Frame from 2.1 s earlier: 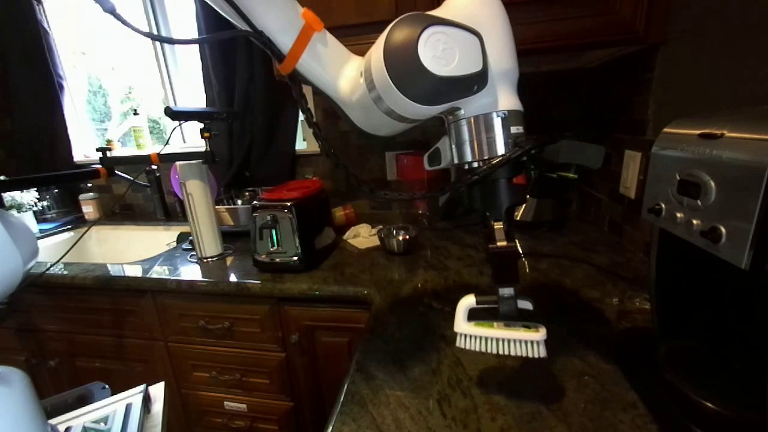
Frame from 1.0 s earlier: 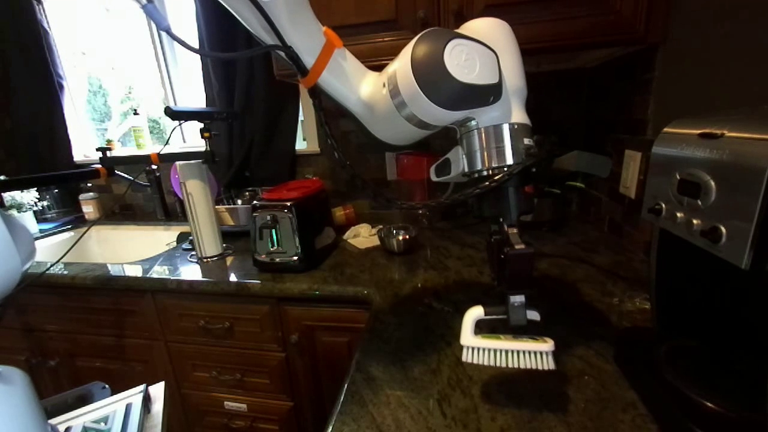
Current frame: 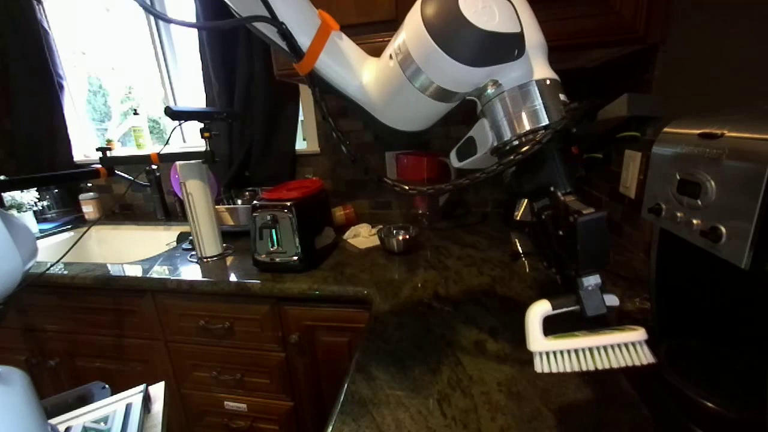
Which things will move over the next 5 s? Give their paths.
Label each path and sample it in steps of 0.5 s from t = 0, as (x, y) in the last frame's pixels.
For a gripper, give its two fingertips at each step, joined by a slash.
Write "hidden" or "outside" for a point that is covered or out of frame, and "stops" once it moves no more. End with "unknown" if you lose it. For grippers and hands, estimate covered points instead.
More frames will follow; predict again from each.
white scrub brush: (587, 337) (576, 338) (573, 350) (582, 378) (581, 392) (556, 366) (538, 337) (528, 319) (523, 310) (527, 302) (543, 298)
gripper: (587, 310)/(598, 313) (561, 311)/(574, 312) (562, 324)/(575, 326) (574, 354)/(587, 357) (582, 374)/(595, 379) (547, 334)/(555, 339) (547, 325)/(554, 330) (532, 301)/(536, 305) (531, 300)/(534, 304) (538, 290)/(536, 293) (552, 287)/(548, 290)

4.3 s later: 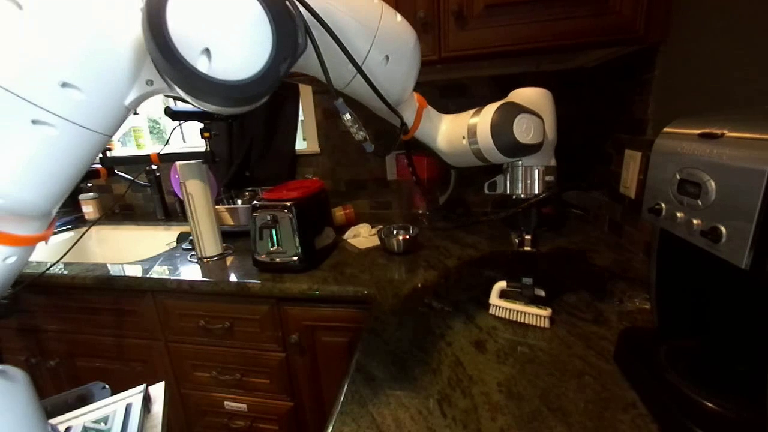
white scrub brush: (520, 304) (536, 300) (552, 295) (569, 292) (603, 297) (607, 291) (575, 272) (545, 254) stops
gripper: (530, 293)/(530, 297) (551, 289)/(547, 292) (550, 284)/(543, 287) (581, 281)/(571, 284) (623, 286)/(611, 290) (624, 271)/(612, 275) (598, 233)/(589, 237) (554, 244)/(548, 247) (557, 243)/(550, 247) (552, 242)/(548, 247) (552, 234)/(550, 240)

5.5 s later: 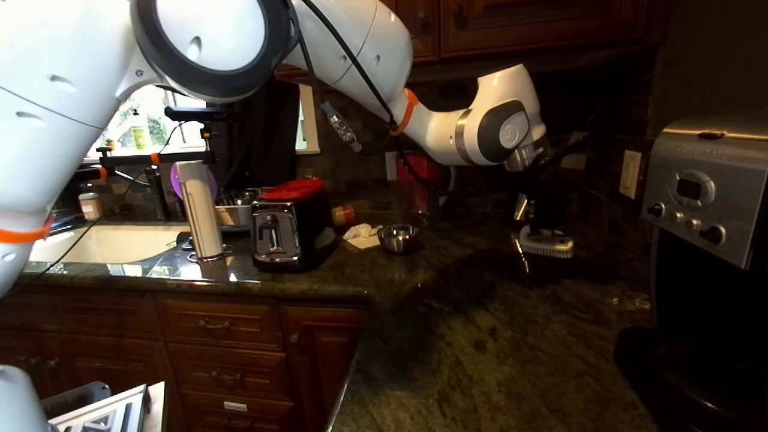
white scrub brush: (546, 242) (513, 242) (457, 242) (438, 245) (398, 252) (356, 249) (337, 248) (339, 258) (342, 262) (345, 263) (348, 265)
gripper: (552, 230)/(550, 236) (518, 231)/(516, 237) (465, 231)/(463, 237) (455, 230)/(454, 236) (394, 250)/(394, 255) (357, 232)/(357, 237) (342, 237)/(343, 241) (345, 247)/(346, 252) (347, 255)/(348, 259) (347, 251)/(349, 260) (352, 219)/(358, 237)

